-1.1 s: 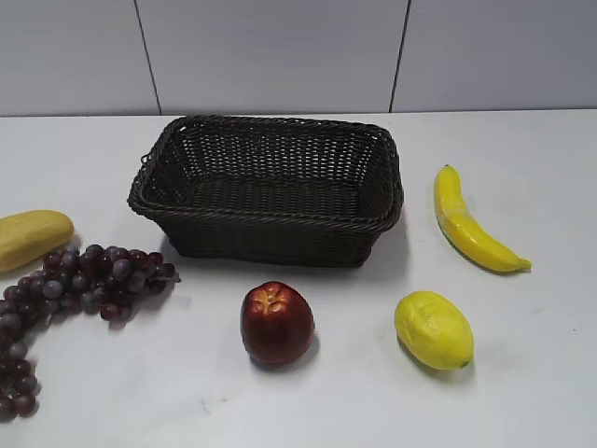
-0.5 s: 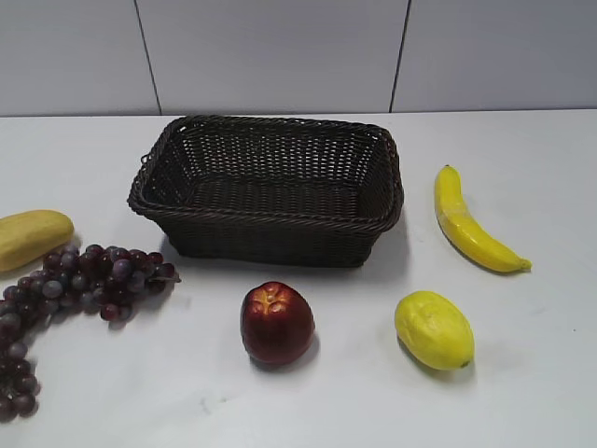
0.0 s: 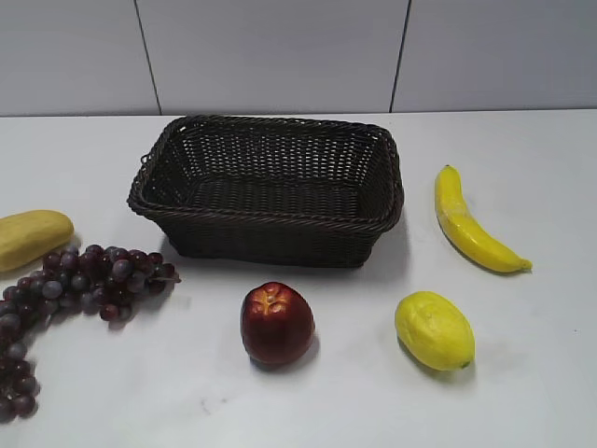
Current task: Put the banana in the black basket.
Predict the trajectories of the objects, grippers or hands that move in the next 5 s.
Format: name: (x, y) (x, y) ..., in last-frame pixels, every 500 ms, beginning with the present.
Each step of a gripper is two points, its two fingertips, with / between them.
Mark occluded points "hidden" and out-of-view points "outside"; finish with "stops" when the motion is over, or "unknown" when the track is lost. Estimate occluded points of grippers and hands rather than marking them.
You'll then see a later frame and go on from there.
yellow banana: (471, 228) (471, 228) (471, 228) (475, 222) (469, 171) (392, 96) (280, 131) (272, 197) stops
robot's right gripper: outside outside (477, 178)/(518, 169) (439, 233)/(474, 223) (464, 194)/(486, 186) (372, 89)/(388, 73) (282, 163)/(292, 144) (293, 160)/(313, 121) (427, 113)/(469, 97) (552, 122)/outside outside

